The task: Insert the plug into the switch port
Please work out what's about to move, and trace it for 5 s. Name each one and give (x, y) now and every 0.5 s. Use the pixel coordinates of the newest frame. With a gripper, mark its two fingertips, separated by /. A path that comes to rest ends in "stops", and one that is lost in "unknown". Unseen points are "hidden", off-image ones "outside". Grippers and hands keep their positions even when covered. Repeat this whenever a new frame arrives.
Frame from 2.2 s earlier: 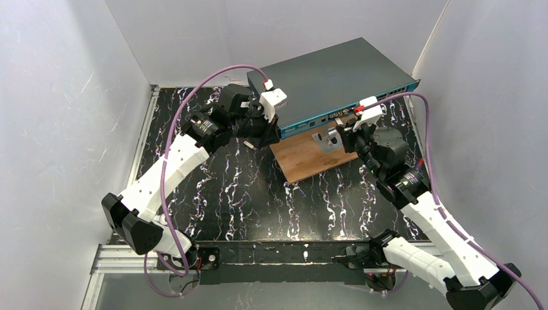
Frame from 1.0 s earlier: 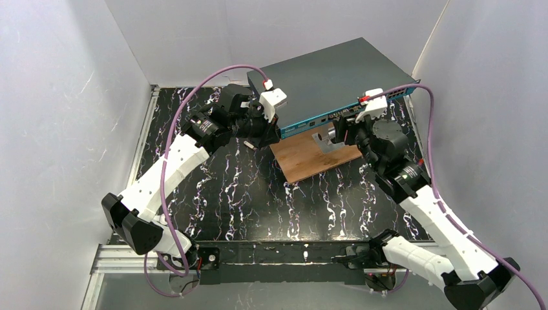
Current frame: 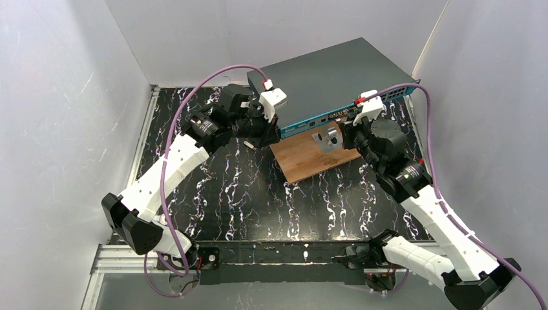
left gripper: (278, 140)/(275, 142) (278, 139)/(275, 142) (277, 138)/(274, 140) (278, 139)/(275, 142) (263, 120)/(258, 137) (239, 103)/(237, 132) (225, 108)/(228, 131) (243, 122)/(239, 140) (250, 126)/(244, 143) (255, 132)/(248, 147) (254, 163)/(249, 172)
right gripper: (339, 124)/(343, 122) (334, 121)/(339, 119) (333, 120)/(337, 118) (337, 123)/(341, 122) (345, 128)/(352, 126) (357, 132)/(366, 131) (367, 133)/(374, 135) (369, 133)/(376, 134) (370, 133)/(377, 134) (371, 133)/(377, 135) (363, 138)/(371, 140)

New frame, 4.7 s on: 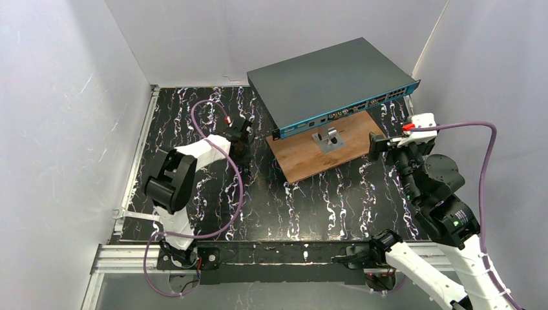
small silver plug module: hidden hidden hidden (262, 175) hidden (265, 179) (274, 178) (286, 177) stops
left gripper: (251, 143)/(245, 155) (258, 181)/(253, 187) (259, 187)/(254, 193) (263, 178)/(260, 185) (259, 182)/(255, 187) (261, 180)/(259, 185) (271, 177)/(270, 183) (282, 176)/(281, 181) stops
right gripper: (370, 134)/(377, 136) (357, 141)/(367, 144) (352, 147)/(361, 153) (351, 150)/(360, 155) (336, 158)/(357, 145) (318, 174)/(330, 148) (304, 181)/(309, 154) (298, 183)/(299, 156) (292, 184)/(292, 163) (290, 184)/(290, 169) (289, 183)/(290, 172)

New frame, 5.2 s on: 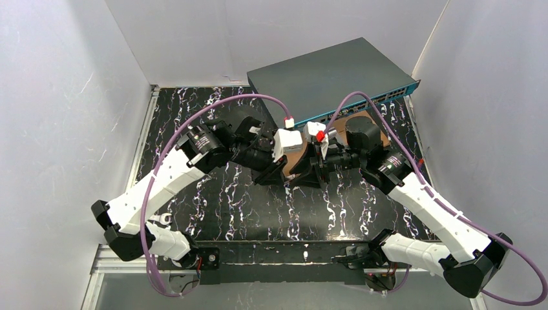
small silver plug module: (289, 177) (289, 177) (286, 175) (287, 167) (287, 169) (284, 170) (283, 170) (283, 171) (285, 169) (287, 166) (320, 151)
left gripper: (284, 176)/(283, 181) (285, 177)/(284, 182) (282, 173)/(280, 178) (283, 165)/(282, 171) (283, 167)/(282, 172) (279, 168)/(278, 174) (278, 169)/(277, 174) (279, 170)/(278, 175) (278, 166)/(277, 172) (277, 161)/(275, 169) (276, 140)/(274, 156)
right gripper: (289, 182)/(289, 172) (288, 180)/(289, 176) (288, 178)/(290, 173) (289, 171)/(290, 165) (289, 173)/(291, 166) (290, 177)/(292, 164) (288, 177)/(290, 165) (285, 176)/(287, 166) (287, 173)/(289, 166) (290, 170)/(292, 165) (321, 154)/(324, 149)

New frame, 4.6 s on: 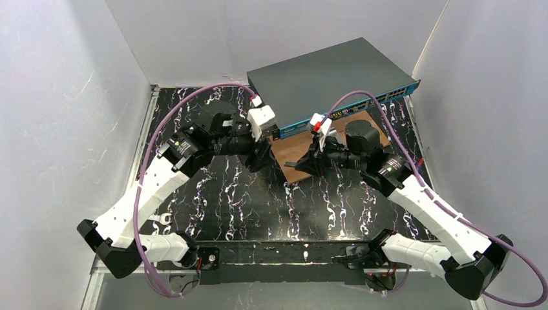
small silver plug module: (292, 164) (330, 146) (355, 132) (362, 126) (368, 122) (367, 118) (365, 115) stops
left gripper: (272, 152)/(271, 164) (277, 135)/(275, 153) (281, 125)/(279, 145) (280, 129)/(278, 141) (279, 136)/(276, 140) stops
right gripper: (295, 167)/(296, 163) (330, 149)/(334, 144) (354, 135)/(359, 132) (361, 130)/(367, 127) (366, 126)/(372, 123) (365, 122)/(370, 120) (363, 119)/(368, 117) stops

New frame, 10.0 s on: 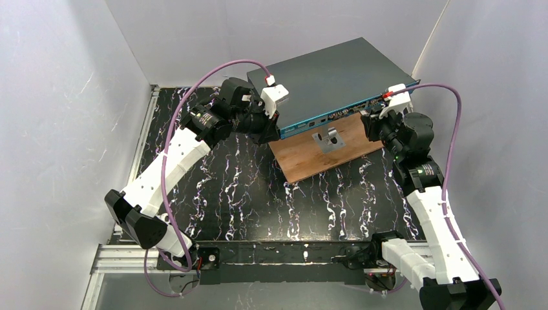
right gripper: (361, 117)/(366, 116) (361, 117)/(366, 116) (360, 117)/(366, 116) (360, 115)/(365, 113) (358, 113)/(364, 111) (355, 116)/(366, 111) (366, 117)/(371, 115) (363, 114)/(368, 112) (361, 112)/(365, 110) (361, 111)/(365, 109) (378, 121)/(385, 118)

